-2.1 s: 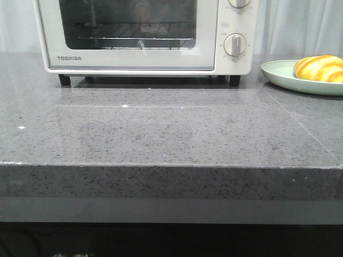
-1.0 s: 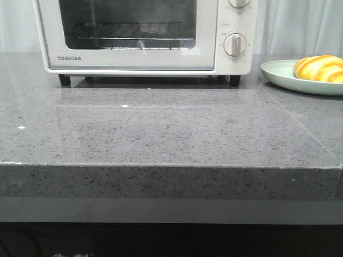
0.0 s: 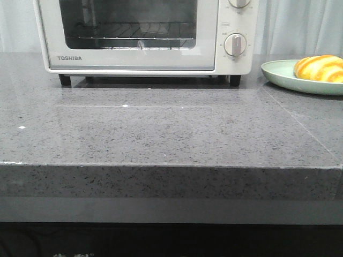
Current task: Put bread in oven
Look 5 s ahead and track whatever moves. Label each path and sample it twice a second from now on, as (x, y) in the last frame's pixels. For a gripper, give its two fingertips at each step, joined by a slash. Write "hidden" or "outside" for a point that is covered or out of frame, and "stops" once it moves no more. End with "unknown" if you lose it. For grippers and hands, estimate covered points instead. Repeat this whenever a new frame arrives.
toaster oven door: (128, 33) (128, 33) (128, 33) (128, 33) (128, 33) (128, 33) (128, 33) (126, 33) (122, 54) (120, 87) (120, 87)

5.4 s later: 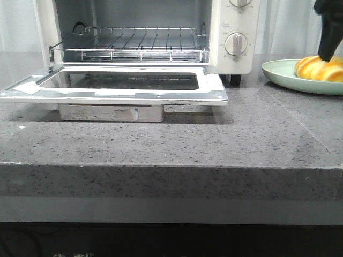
yellow croissant: (322, 70) (319, 70) (322, 57) (327, 24) (314, 11) (222, 14) (149, 16) (144, 26) (142, 30) stops
robot's right gripper: (321, 58)/outside (306, 80)/(339, 80) (315, 77)/(337, 77) outside (327, 34)/outside (207, 20)/(233, 21) (137, 25)/(160, 22) (132, 39)/(159, 33) (132, 19)/(169, 15) outside outside

